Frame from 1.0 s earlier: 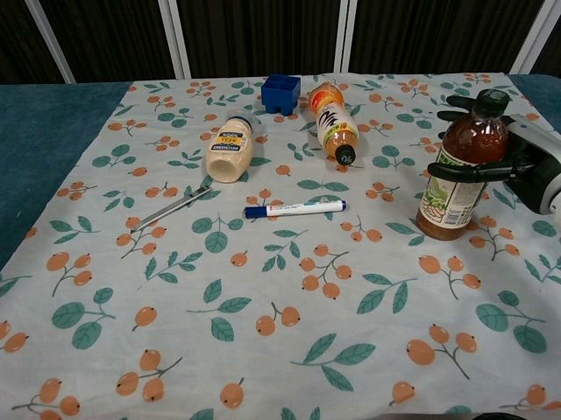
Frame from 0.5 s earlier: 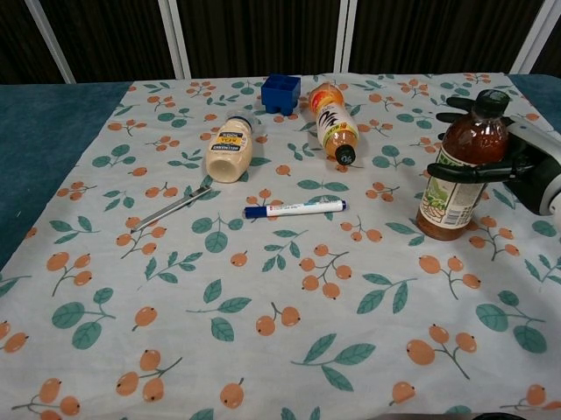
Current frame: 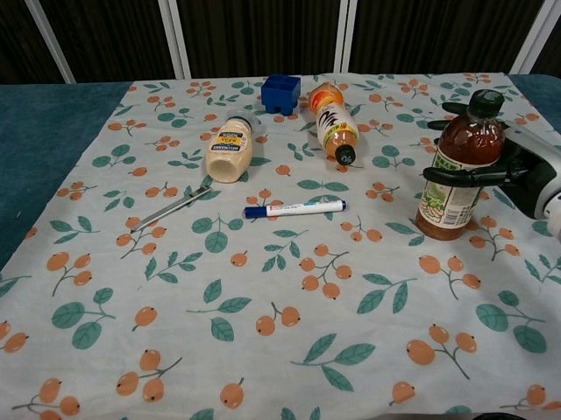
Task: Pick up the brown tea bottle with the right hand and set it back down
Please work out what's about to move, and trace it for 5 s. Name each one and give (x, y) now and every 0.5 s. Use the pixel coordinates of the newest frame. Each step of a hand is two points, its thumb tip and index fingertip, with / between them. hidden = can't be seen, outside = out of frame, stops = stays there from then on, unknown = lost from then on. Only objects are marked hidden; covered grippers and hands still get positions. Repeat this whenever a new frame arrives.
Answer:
brown tea bottle: (461, 169) (461, 167) (467, 142) (486, 108) (504, 69) (463, 22) hidden (491, 4) (527, 22) (526, 9) hidden
right robot hand: (425, 173)/(444, 106) (426, 163)/(429, 126) (427, 139)/(427, 121) (446, 126)/(442, 102) (470, 101)/(467, 77) (405, 10)/(403, 0) outside outside (495, 60)/(493, 37) outside outside

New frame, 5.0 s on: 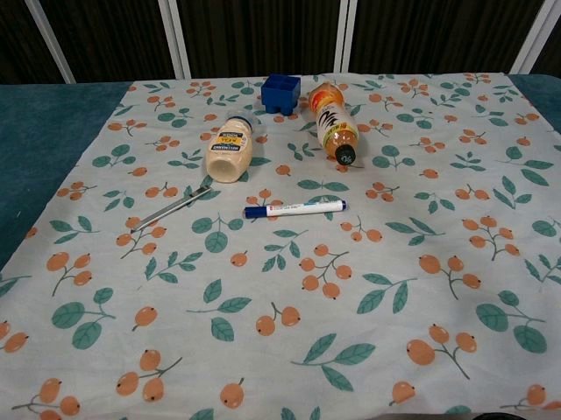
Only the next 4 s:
brown tea bottle: hidden (517, 9) (491, 59) (463, 114) (438, 144) (434, 158) (440, 159) stops
right robot hand: outside outside (435, 82)/(436, 61) (421, 113)/(422, 93) (398, 141)/(400, 123) (399, 151)/(403, 102) (421, 127)/(430, 66) outside outside

